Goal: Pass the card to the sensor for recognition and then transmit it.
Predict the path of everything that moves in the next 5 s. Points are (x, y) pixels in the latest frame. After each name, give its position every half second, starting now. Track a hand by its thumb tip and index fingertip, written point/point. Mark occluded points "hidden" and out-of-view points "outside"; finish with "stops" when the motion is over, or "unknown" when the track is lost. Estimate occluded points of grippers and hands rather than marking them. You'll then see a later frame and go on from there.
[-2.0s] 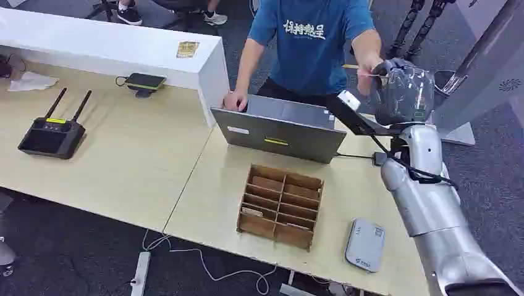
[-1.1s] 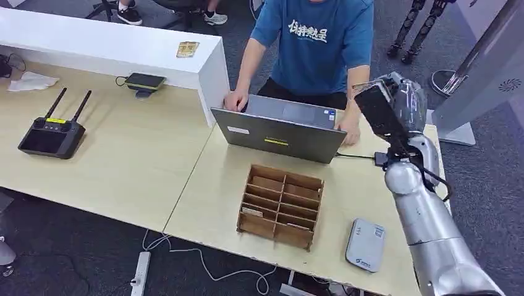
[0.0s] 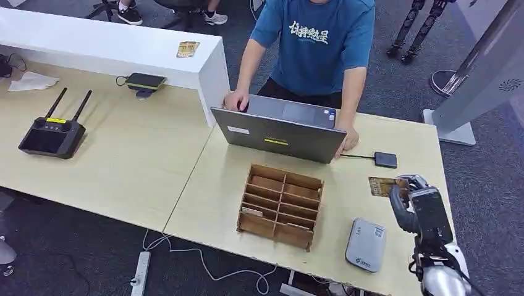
gold printed card: (388, 187) (383, 210) (378, 233) (372, 242) (366, 240) (357, 237) (354, 241) (352, 239) (351, 232) (356, 222) (370, 187)
robot hand: (395, 188)/(398, 181) (390, 210)/(392, 203) (384, 232)/(387, 226) (379, 242)/(381, 235) (372, 239)/(375, 232) (364, 238)/(366, 231) (360, 241)/(363, 235) (359, 239)/(361, 232) (359, 233)/(361, 225) (363, 223)/(365, 216) (376, 189)/(379, 181)

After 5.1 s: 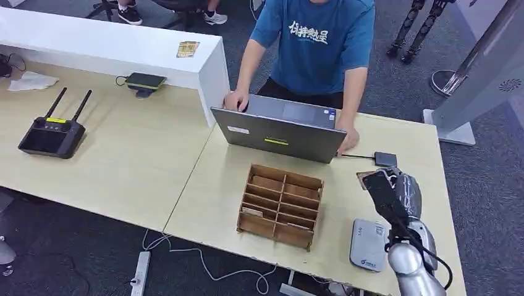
gold printed card: (373, 179) (377, 167) (388, 145) (407, 117) (421, 92) (424, 86) (399, 78) (278, 46) (205, 46) stops
robot hand: (379, 181)/(382, 173) (382, 169)/(386, 161) (394, 147)/(397, 139) (414, 118)/(418, 109) (431, 92)/(434, 83) (435, 85)/(437, 76) (432, 87)/(442, 70) (424, 96)/(461, 48) (416, 112)/(462, 53) (405, 131)/(461, 79) (404, 178)/(464, 138)
human hand on the right: (337, 137)/(339, 154) (355, 137)/(355, 148) (372, 133)/(362, 145) (388, 116)/(374, 129) (409, 82)/(395, 101) (413, 74)/(398, 95) (393, 67)/(379, 87) (284, 40)/(283, 60) (232, 32)/(230, 41) (300, 2)/(307, 1) (313, 1)/(319, 0)

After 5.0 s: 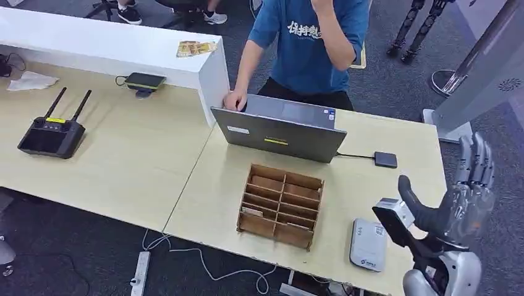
robot hand: (404, 178)/(464, 138) (394, 205)/(454, 167) (369, 230)/(419, 191) (354, 237)/(400, 197) (339, 245)/(380, 203) (324, 253)/(361, 209) (294, 257)/(323, 209) (283, 260)/(307, 211) (281, 257)/(295, 210) (286, 252)/(291, 209) (290, 248)/(290, 206)
human hand on the right: (313, 1)/(319, 0) (318, 7)/(321, 1) (338, 127)/(345, 139) stops

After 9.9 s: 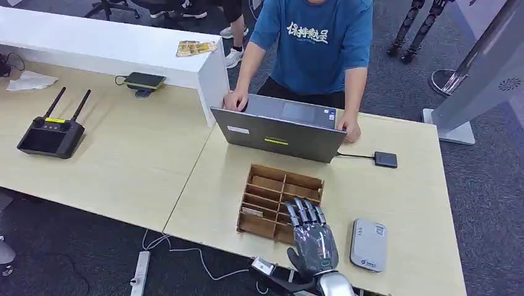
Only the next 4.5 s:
gold printed card: (297, 227) (297, 227) (297, 227) (297, 228) (297, 230) hidden hidden hidden (358, 155) hidden
wooden card organizer: (281, 206) (281, 206) (281, 206) (281, 208) (282, 217) stops
robot hand: (290, 250)/(289, 206) (290, 251)/(290, 206) (291, 251)/(291, 206) (291, 244)/(291, 211) (294, 233)/(291, 224) (293, 232)/(290, 223) (297, 220)/(295, 211) (320, 200)/(319, 191) (350, 164)/(351, 152) (369, 99)/(371, 89)
human hand on the right: (338, 127)/(345, 140) (338, 127)/(345, 140) (338, 127)/(345, 140) (338, 127)/(345, 140) (338, 127)/(345, 140) (338, 127)/(345, 140) (338, 127)/(345, 140) (339, 125)/(345, 137) (345, 113)/(345, 123) (355, 82)/(357, 101)

